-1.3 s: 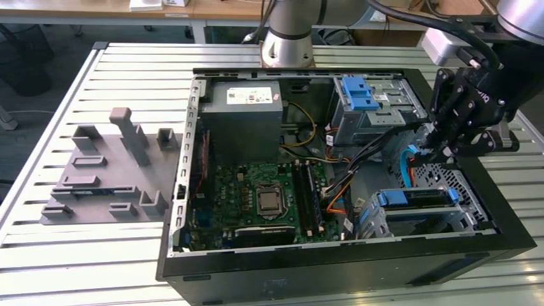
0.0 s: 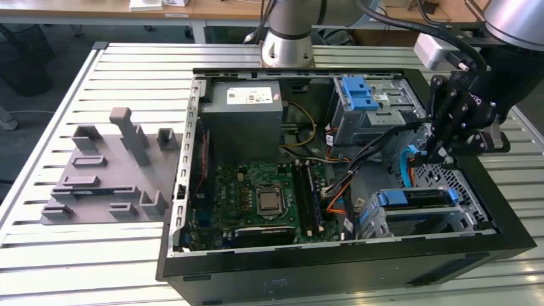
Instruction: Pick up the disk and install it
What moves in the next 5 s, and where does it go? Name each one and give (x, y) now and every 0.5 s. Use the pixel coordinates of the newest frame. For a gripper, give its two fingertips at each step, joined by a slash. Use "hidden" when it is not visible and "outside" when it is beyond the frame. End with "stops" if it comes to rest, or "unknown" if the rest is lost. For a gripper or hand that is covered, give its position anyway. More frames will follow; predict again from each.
gripper: (429, 152)/(435, 163) (431, 155)/(433, 159) (431, 155)/(433, 159) (432, 159)/(434, 162) (432, 163)/(434, 167) (431, 164)/(433, 168) (431, 171)/(433, 175) (432, 178)/(434, 182) (433, 180)/(435, 184) (435, 182)/(437, 186) (435, 185)/(437, 189)

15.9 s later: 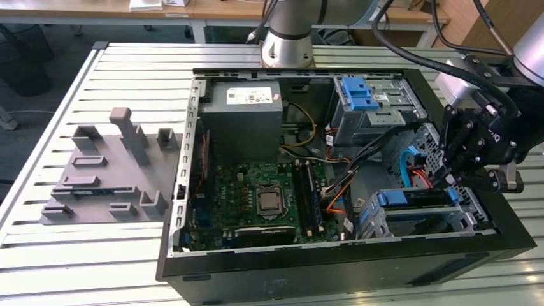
gripper: (439, 184)/(440, 184) (440, 184)/(440, 184) (439, 184)/(439, 184) (440, 182)/(440, 182) (438, 181)/(438, 181) (436, 180)/(436, 181) (438, 177)/(438, 178) (433, 177)/(433, 177) (430, 175)/(430, 176) (430, 171)/(430, 172) (428, 168)/(428, 169)

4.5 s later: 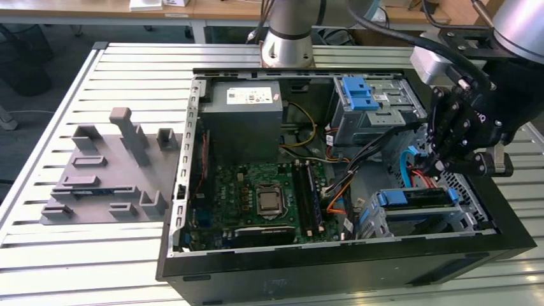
gripper: (430, 171)/(430, 172) (428, 168)/(428, 169) (428, 163)/(428, 163) (426, 157)/(426, 157) (424, 154)/(424, 154) (422, 150)/(424, 155) (420, 150)/(423, 157) (418, 152)/(422, 161) (417, 155)/(421, 164) (417, 159)/(419, 163) (415, 157)/(417, 160)

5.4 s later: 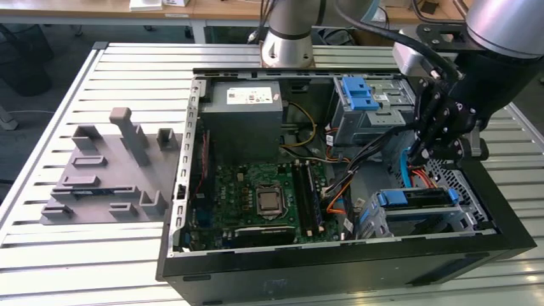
gripper: (417, 157)/(418, 161) (416, 160)/(417, 164) (416, 166)/(418, 170) (416, 168)/(418, 172) (416, 170)/(418, 173) (417, 172)/(419, 176) (418, 176)/(420, 180) (419, 179)/(420, 183) (420, 180)/(422, 184) (421, 184)/(422, 188) (420, 185)/(422, 189)

